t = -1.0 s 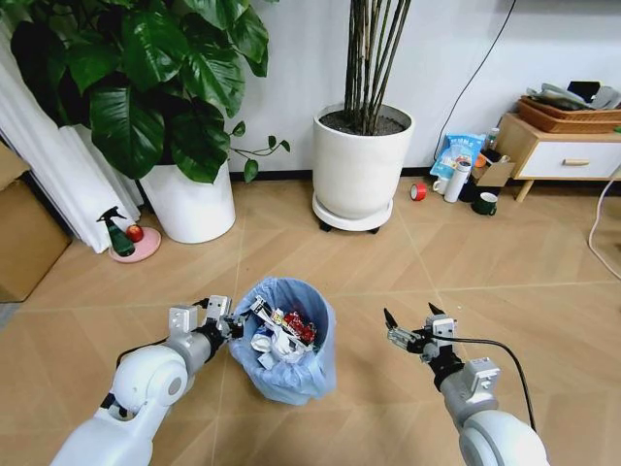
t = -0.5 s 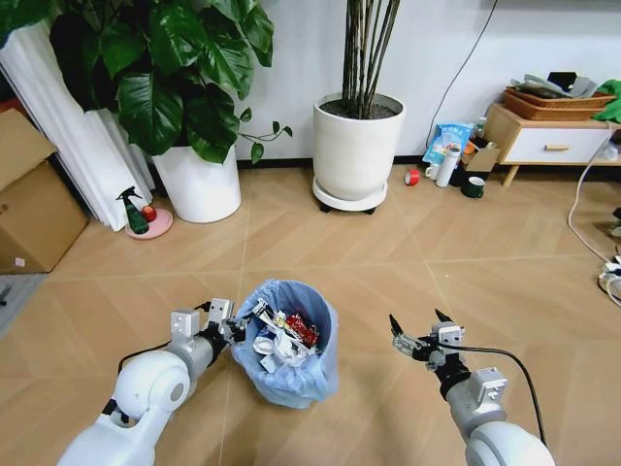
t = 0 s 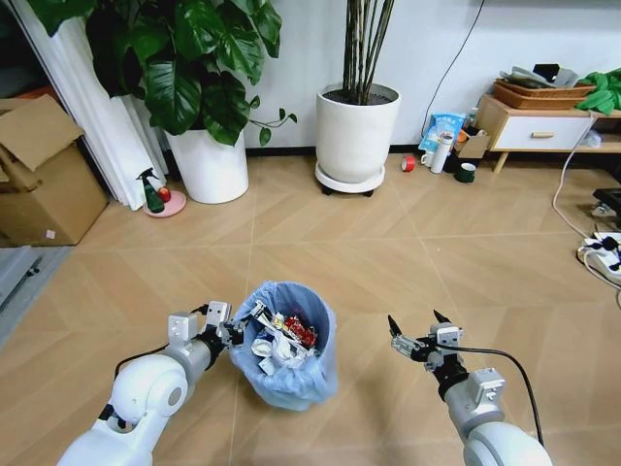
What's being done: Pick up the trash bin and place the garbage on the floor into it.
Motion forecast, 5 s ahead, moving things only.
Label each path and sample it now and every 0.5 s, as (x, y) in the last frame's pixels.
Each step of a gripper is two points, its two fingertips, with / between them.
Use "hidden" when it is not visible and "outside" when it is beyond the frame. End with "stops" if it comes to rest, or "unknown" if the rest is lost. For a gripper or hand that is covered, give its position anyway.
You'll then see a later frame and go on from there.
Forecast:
trash bin with blue liner: (284, 346) (285, 347) (286, 348) (286, 348) (287, 347) (287, 347) (283, 340) (268, 330) (235, 318) (210, 324) (208, 336)
robot's left gripper: (249, 317)/(249, 317) (250, 317)/(250, 318) (249, 319)/(249, 319) (250, 319)/(250, 319) (250, 319)/(250, 319) (250, 319)/(250, 319) (249, 317)/(249, 317) (246, 310)/(246, 310) (200, 302)/(201, 302) (158, 323)/(159, 323) (164, 333)/(166, 333)
robot's right gripper: (430, 312)/(392, 317) (430, 313)/(392, 318) (429, 314)/(391, 319) (430, 314)/(392, 319) (429, 316)/(391, 320) (429, 318)/(391, 323) (428, 320)/(390, 324) (433, 321)/(395, 326) (439, 311)/(401, 315) stops

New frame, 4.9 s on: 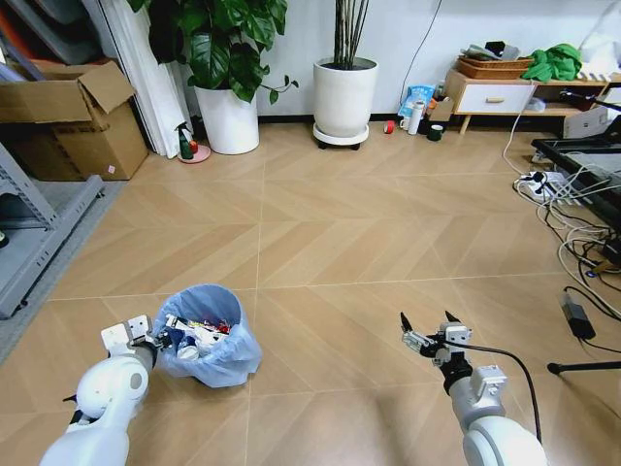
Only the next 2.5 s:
robot's left gripper: (164, 333)/(164, 333) (158, 334)/(175, 327) (133, 310)/(169, 296) (161, 302)/(202, 300) (168, 301)/(213, 301) (153, 296)/(201, 299)
robot's right gripper: (442, 312)/(404, 315) (444, 313)/(406, 315) (450, 308)/(410, 309) (481, 299)/(438, 296) (522, 305)/(471, 301) (493, 297)/(444, 298)

